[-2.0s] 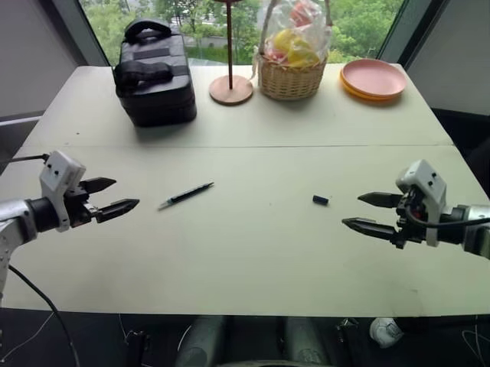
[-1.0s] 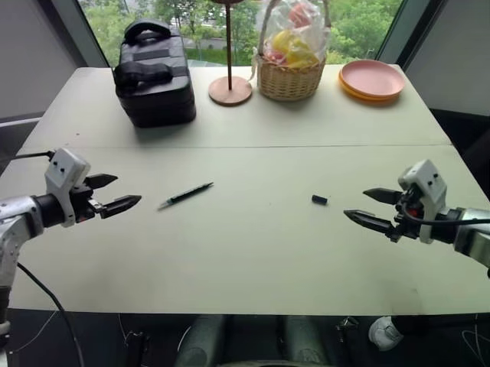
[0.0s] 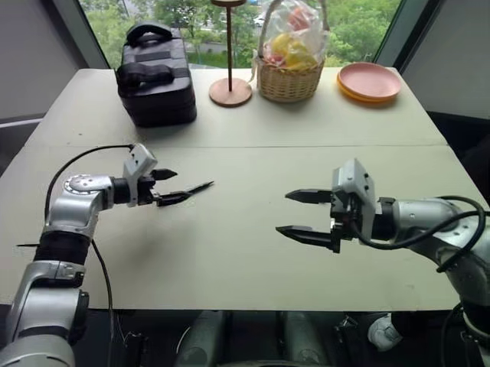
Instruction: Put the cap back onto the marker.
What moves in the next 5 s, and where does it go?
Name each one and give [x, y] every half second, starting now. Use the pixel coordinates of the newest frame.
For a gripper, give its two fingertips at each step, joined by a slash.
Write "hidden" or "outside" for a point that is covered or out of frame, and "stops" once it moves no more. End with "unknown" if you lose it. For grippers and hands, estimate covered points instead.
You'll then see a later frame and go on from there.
black marker: [186, 196] [186, 196] [186, 196] [187, 191] [190, 185] [200, 185] [214, 180] [228, 176] [233, 181] [239, 183] [234, 183]
small black marker cap: hidden hidden hidden [317, 198] [313, 197] [309, 195] [302, 188] [294, 182] [289, 179] [283, 178] [284, 180]
left gripper: [178, 174]/[192, 194] [192, 177]/[203, 199] [194, 180]/[201, 196] [197, 183]/[200, 188] [202, 179]/[204, 185] [215, 180]/[216, 187] [229, 176]/[230, 182] [242, 171]/[244, 178] [248, 178]/[249, 183] stops
right gripper: [285, 196]/[276, 229] [287, 196]/[275, 226] [289, 193]/[275, 222] [303, 188]/[287, 213] [332, 187]/[315, 206] [317, 187]/[306, 206] [305, 183]/[298, 196] [293, 179]/[291, 186] [288, 177]/[286, 182] [281, 177]/[279, 182] [283, 178]/[281, 184]

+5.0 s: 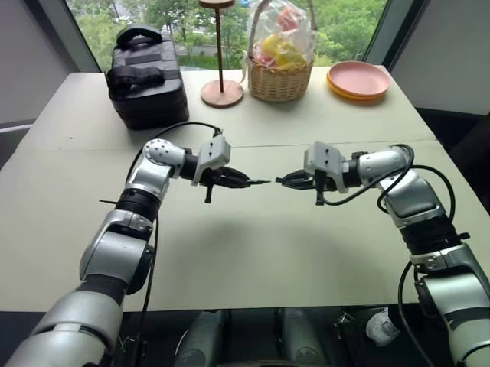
black marker: [234, 183] [237, 182] [239, 181] [237, 181] [237, 182] [239, 184] stops
small black marker cap: [284, 180] [283, 183] [283, 183] [283, 184] [283, 184] [282, 183] [282, 183] [281, 183] [279, 185] [274, 185] [270, 186]
right gripper: [283, 178]/[281, 184] [282, 180]/[280, 187] [281, 181]/[280, 187] [282, 182]/[280, 188] [281, 182]/[280, 188] [281, 181]/[279, 187] [280, 181]/[279, 187] [280, 181]/[279, 187] [277, 182]/[276, 188] [274, 183]/[273, 189] [270, 183]/[269, 190]

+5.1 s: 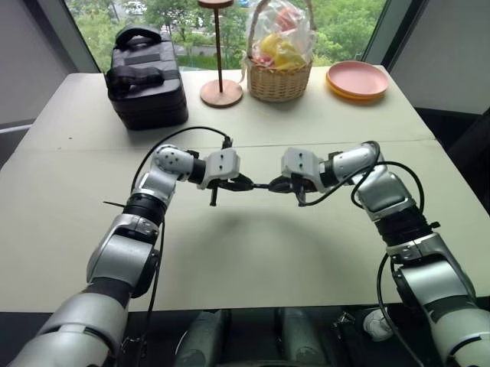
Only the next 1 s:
black marker: [241, 185] [217, 169] [171, 180]
small black marker cap: [269, 187] [244, 164] [179, 162]
left gripper: [253, 183]/[253, 188] [227, 164]/[229, 171] [173, 175]/[178, 178]
right gripper: [269, 183]/[268, 190] [308, 152]/[299, 183] [320, 139]/[292, 159]

